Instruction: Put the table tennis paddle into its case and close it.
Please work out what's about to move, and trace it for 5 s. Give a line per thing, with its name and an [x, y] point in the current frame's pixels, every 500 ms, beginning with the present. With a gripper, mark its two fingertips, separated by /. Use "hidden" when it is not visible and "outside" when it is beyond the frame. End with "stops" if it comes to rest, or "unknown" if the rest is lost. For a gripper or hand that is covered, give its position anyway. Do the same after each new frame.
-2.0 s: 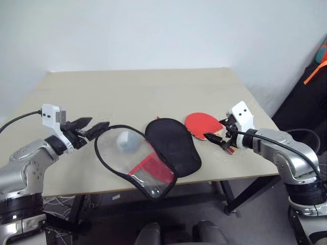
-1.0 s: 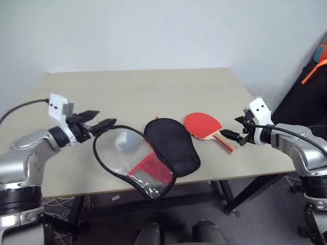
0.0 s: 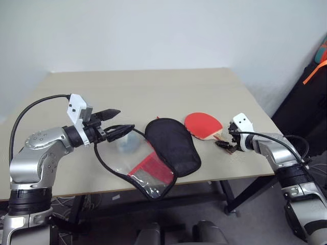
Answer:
red table tennis paddle: [208, 130] [208, 130] [208, 121] [167, 125] [171, 136] [171, 137] stops
red and black paddle case: [149, 155] [149, 155] [149, 155] [149, 155] [149, 155] [149, 155] [149, 155] [149, 154] [151, 154] [168, 144] [173, 146]
left gripper: [121, 111]/[135, 126] [126, 124]/[138, 138] [126, 126]/[139, 140] [128, 124]/[140, 139] [128, 124]/[140, 139] [114, 120]/[126, 134] [95, 115]/[109, 127] [77, 110]/[92, 121] [95, 142]/[98, 143] [146, 143]/[149, 146] [169, 153]/[172, 155]
right gripper: [228, 131]/[215, 142] [223, 133]/[215, 142] [221, 127]/[215, 134] [182, 132]/[177, 139] [182, 136]/[181, 152] [192, 128]/[188, 144] [206, 119]/[198, 134] [220, 109]/[207, 124] [221, 108]/[209, 122] [220, 118]/[211, 136] [221, 124]/[212, 142]

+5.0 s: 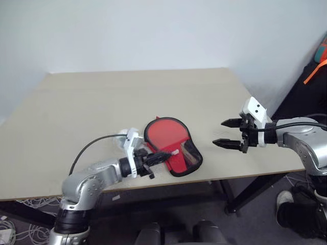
red table tennis paddle: [171, 140] [171, 140] [171, 140] [171, 140] [171, 140] [171, 140] [174, 140] [176, 140] [176, 140] [174, 141] [180, 156]
red and black paddle case: [173, 146] [174, 146] [174, 146] [174, 146] [174, 146] [174, 146] [176, 146] [178, 146] [178, 146] [176, 147] [182, 162]
blue and white plush zipper charm: [127, 140] [129, 139] [129, 139] [129, 139] [129, 139] [129, 139] [131, 139] [133, 139] [132, 139] [131, 139] [141, 140]
left gripper: [169, 153]/[172, 155] [169, 161]/[173, 164] [174, 164]/[177, 167] [178, 159]/[180, 161] [177, 155]/[180, 157] [173, 155]/[176, 157] [176, 154]/[179, 156] [183, 148]/[185, 151] [183, 149]/[186, 151] [172, 159]/[175, 161] [175, 177]/[178, 180]
right gripper: [221, 124]/[212, 142] [220, 124]/[211, 142] [218, 126]/[208, 143] [215, 126]/[205, 143] [214, 126]/[204, 142] [214, 126]/[203, 142] [213, 126]/[202, 142] [211, 127]/[200, 142] [211, 125]/[199, 140] [211, 124]/[200, 140] [211, 131]/[202, 149]

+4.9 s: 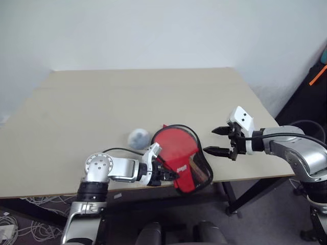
red table tennis paddle: [180, 153] [181, 169] [179, 170] [179, 170] [179, 170] [178, 170] [177, 170] stops
red and black paddle case: [182, 158] [181, 175] [179, 177] [179, 177] [179, 177] [178, 177] [178, 177] stops
blue and white plush zipper charm: [139, 139] [148, 142] [147, 142] [147, 142] [147, 142] [149, 144] [152, 147] [152, 148] [149, 147] [144, 141] [143, 135]
left gripper: [177, 174]/[179, 176] [169, 190]/[172, 194] [167, 192]/[170, 196] [160, 166]/[163, 169] [136, 131]/[149, 139] [136, 129]/[151, 138] [143, 135]/[157, 144] [145, 141]/[157, 147] [144, 142]/[153, 146] [141, 138]/[147, 140] [141, 132]/[146, 133]
right gripper: [212, 131]/[202, 149] [210, 133]/[201, 151] [208, 133]/[200, 151] [207, 134]/[199, 151] [194, 126]/[183, 141] [185, 135]/[176, 145] [176, 148]/[173, 153] [173, 152]/[171, 155] [172, 152]/[170, 154] [171, 152]/[169, 154] [169, 154]/[167, 156]

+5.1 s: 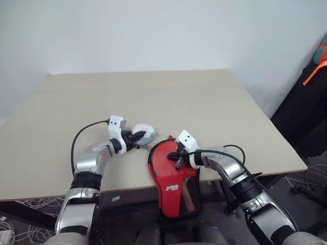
blue and white plush zipper charm: [144, 134] [152, 124] [171, 118] [172, 137] [175, 142] stops
left gripper: [141, 131]/[146, 132] [150, 120]/[155, 121] [168, 116]/[173, 117] [171, 133]/[176, 137] [172, 135]/[178, 142] [170, 130]/[181, 142] [154, 111]/[160, 118] [163, 140]/[166, 143] [172, 154]/[174, 157] stops
right gripper: [169, 154]/[167, 157] [168, 154]/[166, 157] [167, 155]/[165, 157] [168, 156]/[166, 158] [181, 159]/[179, 162] [195, 152]/[193, 154] [197, 151]/[195, 153] [194, 137]/[192, 139] [185, 126]/[178, 138] [181, 132]/[172, 145] [178, 135]/[172, 145]

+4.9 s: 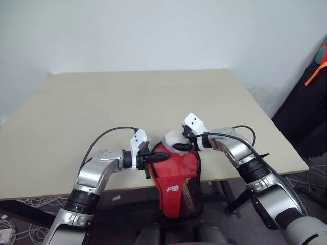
blue and white plush zipper charm: [175, 142] [173, 139] [171, 137] [172, 132] [180, 125] [192, 128] [204, 132] [211, 137] [216, 140] [218, 155] [223, 179]
left gripper: [168, 154]/[170, 156] [174, 153]/[176, 156] [178, 156]/[180, 158] stops
right gripper: [179, 135]/[172, 146] [177, 136]/[173, 140] [174, 134]/[171, 137] [175, 130]/[171, 133] [183, 122]/[179, 125] [196, 124]/[192, 127] [209, 128]/[205, 131] [216, 134]/[213, 137] [220, 137]/[217, 141] [224, 149]/[220, 155] [229, 171]/[227, 180]

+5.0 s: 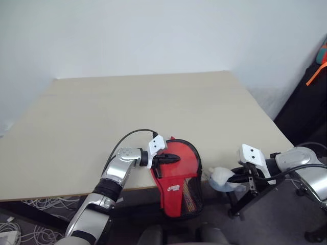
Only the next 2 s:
blue and white plush zipper charm: [223, 179] [227, 203] [227, 218] [220, 214] [194, 220]
left gripper: [179, 157]/[181, 159] [178, 156]/[180, 158] [177, 154]/[179, 157] [172, 155]/[175, 160] [165, 156]/[169, 166]
right gripper: [229, 171]/[227, 180] [235, 193]/[232, 203] [232, 206]/[234, 219] [219, 180]/[226, 203] [212, 156]/[213, 183]

